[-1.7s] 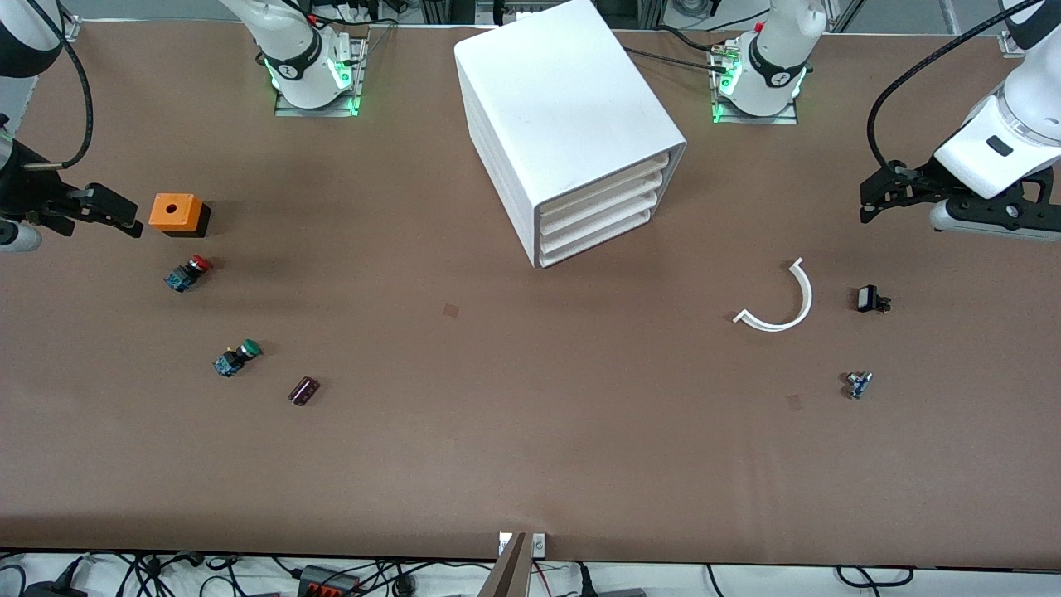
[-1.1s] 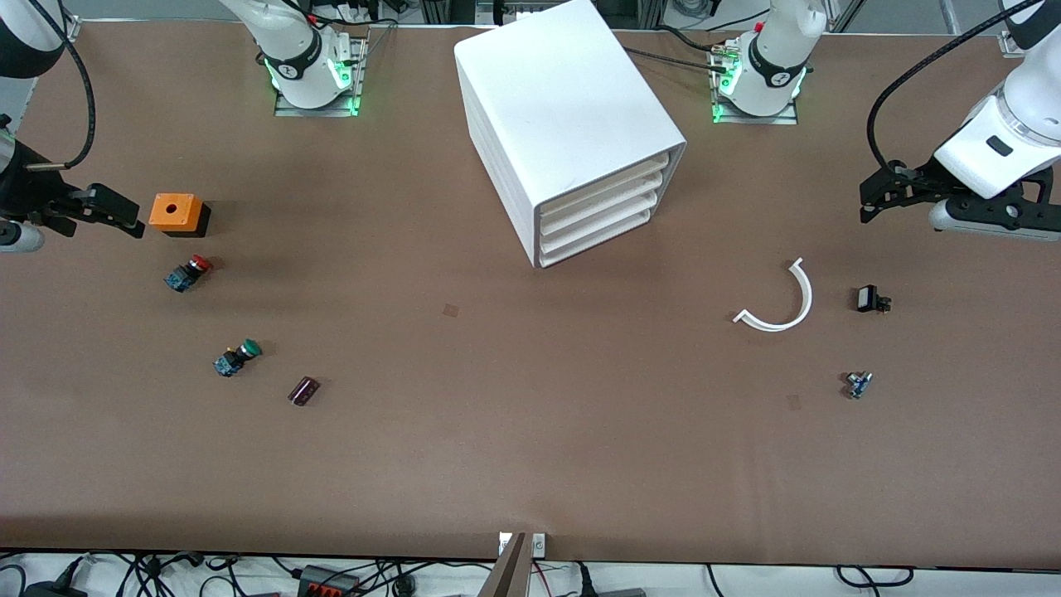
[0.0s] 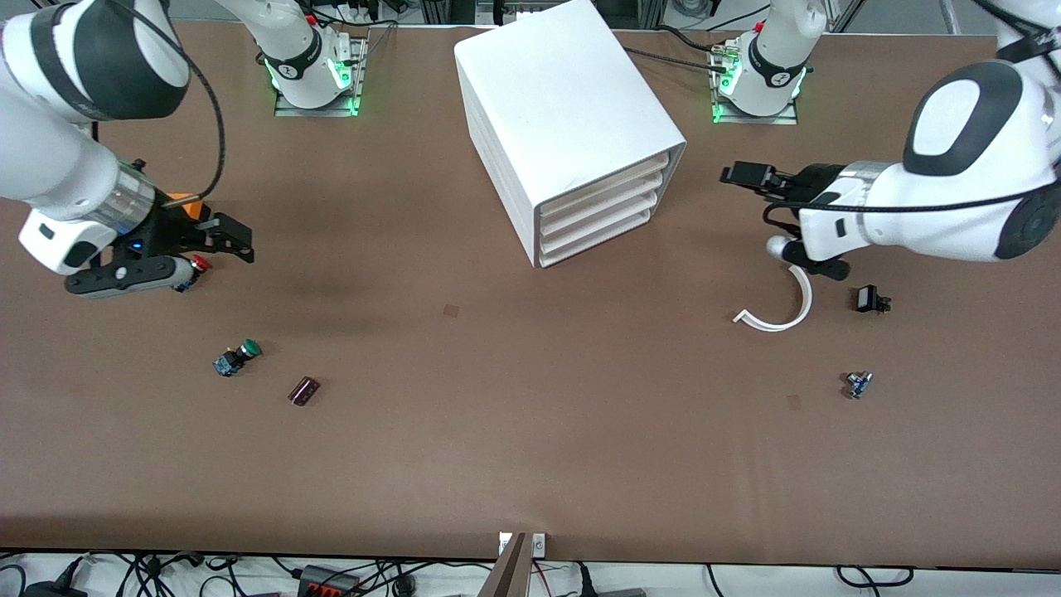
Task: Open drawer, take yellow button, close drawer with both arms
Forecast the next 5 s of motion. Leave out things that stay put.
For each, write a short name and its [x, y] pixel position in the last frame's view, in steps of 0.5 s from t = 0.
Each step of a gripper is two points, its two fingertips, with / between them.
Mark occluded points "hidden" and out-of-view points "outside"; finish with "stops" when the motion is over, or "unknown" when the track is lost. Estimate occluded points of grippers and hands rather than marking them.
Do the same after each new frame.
white top drawer: [574, 119] [574, 119] [574, 119] [574, 119] [574, 119] [588, 149] [607, 189] [612, 199] stops
robot's left gripper: [726, 175]/[768, 194] [664, 186]/[687, 216] [643, 189]/[652, 217] [625, 174]/[629, 199] [618, 172]/[619, 179] [635, 200]/[635, 205] [659, 250]/[659, 255] [685, 247]/[694, 267] [752, 233]/[790, 247] [820, 255]/[879, 259] [843, 281]/[907, 283]
robot's right gripper: [188, 268]/[246, 258] [242, 270]/[297, 256] [293, 289]/[346, 271] [295, 294]/[348, 277] [295, 294]/[348, 277] [297, 296]/[350, 277] [319, 299]/[372, 278] [330, 299]/[385, 276] [405, 275]/[461, 251] [495, 245]/[551, 227] [559, 234]/[613, 213]

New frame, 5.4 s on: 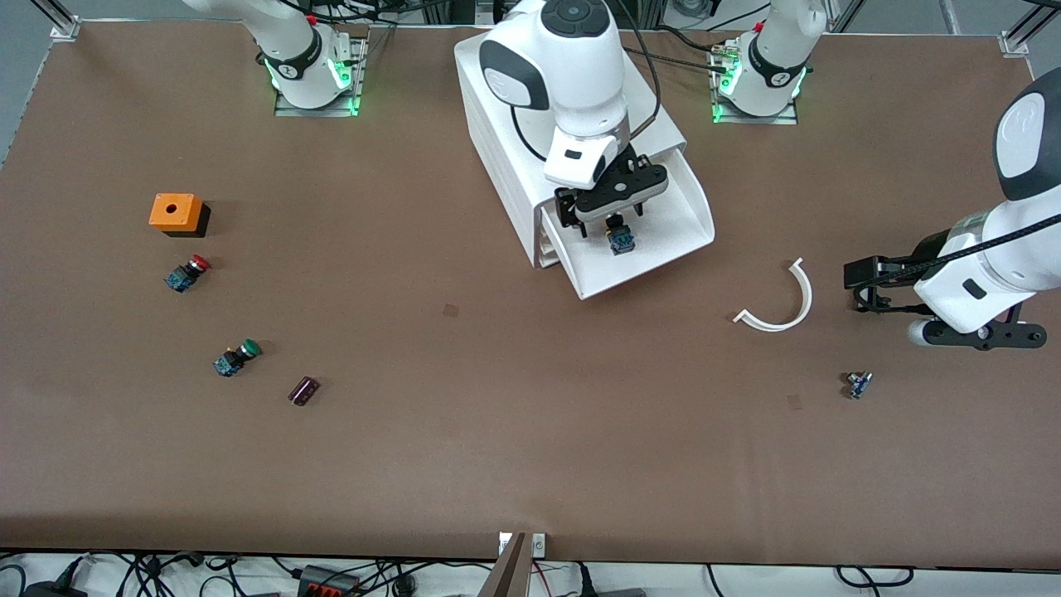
white top drawer: [612, 199] [612, 199] [612, 199] [612, 199] [612, 199] [612, 199] [612, 199] [611, 197] [595, 165] [580, 135] [576, 125]
yellow push button: [617, 231] [617, 231] [620, 231] [624, 232] [596, 241] [527, 262] [417, 304] [338, 307] [343, 311] [349, 315] [355, 321]
robot's left gripper: [846, 282]/[910, 284] [847, 282]/[910, 284] [844, 283]/[907, 285] [843, 283]/[907, 285] [842, 283]/[905, 284] [779, 284]/[835, 285] [701, 304]/[752, 295] [650, 286]/[698, 275] [619, 260]/[666, 246] [604, 230]/[651, 217] [595, 219]/[641, 205]
robot's right gripper: [585, 234]/[636, 214] [595, 242]/[644, 222] [599, 251]/[642, 234] [612, 250]/[634, 241] [621, 245]/[644, 237] [510, 275]/[536, 272] [407, 313]/[432, 309] [333, 324]/[355, 320] [341, 327]/[361, 322] [345, 329]/[364, 325] [347, 334]/[366, 330]

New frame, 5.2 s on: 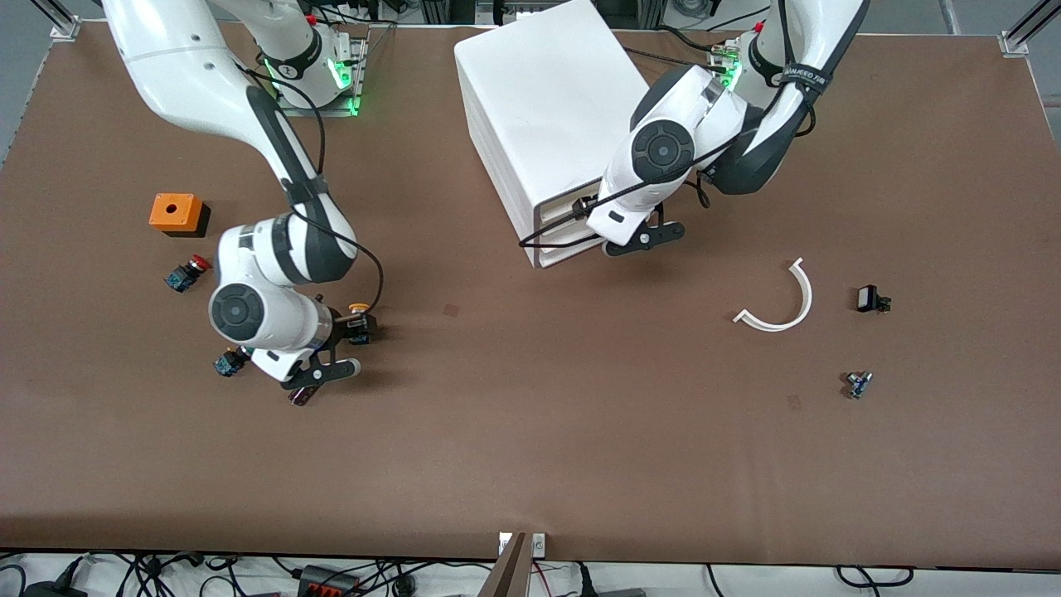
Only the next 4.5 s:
robot's left gripper: [588, 212]/[634, 200] [585, 209]/[631, 196] [640, 238]/[691, 232] [775, 243]/[836, 248] [862, 257]/[930, 269] [856, 234]/[923, 245] [839, 219]/[907, 231] [845, 220]/[911, 230] [848, 211]/[912, 220] [848, 211]/[911, 220]
robot's right gripper: [334, 339]/[367, 332] [253, 330]/[306, 321] [170, 299]/[230, 295] [74, 281]/[140, 285] outside/[68, 257] [11, 243]/[80, 249] [28, 216]/[94, 222] stops

